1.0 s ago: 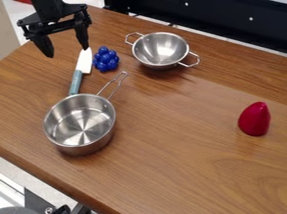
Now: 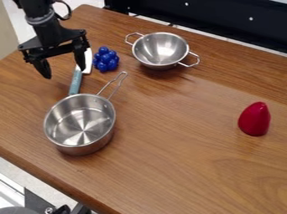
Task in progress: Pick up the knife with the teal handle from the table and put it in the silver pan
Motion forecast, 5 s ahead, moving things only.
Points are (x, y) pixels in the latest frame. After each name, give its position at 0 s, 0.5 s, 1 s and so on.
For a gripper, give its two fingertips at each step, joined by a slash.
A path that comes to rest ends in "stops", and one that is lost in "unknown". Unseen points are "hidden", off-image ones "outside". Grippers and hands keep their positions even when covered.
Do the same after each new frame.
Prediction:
knife with teal handle: (81, 71) (81, 71) (79, 71) (76, 70) (67, 62) (53, 52) (56, 66) (66, 77) (77, 88) (84, 94) (87, 95)
black robot gripper: (48, 78)/(83, 70) (53, 86)/(88, 79) (57, 89)/(83, 87) (64, 88)/(79, 87) (58, 81)/(71, 79) (44, 71)/(58, 69) (44, 85)/(60, 84) (52, 97)/(68, 96) (60, 108)/(76, 108) (67, 116)/(83, 116) (72, 120)/(87, 122)

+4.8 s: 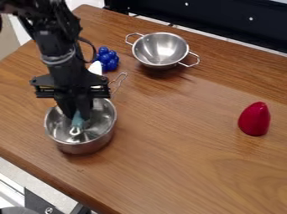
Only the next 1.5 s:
knife with teal handle: (87, 95) (86, 97) (83, 105) (83, 105)
black robot gripper: (71, 118)/(86, 119) (70, 122)/(89, 123) (60, 119)/(98, 118) (55, 104)/(96, 101)

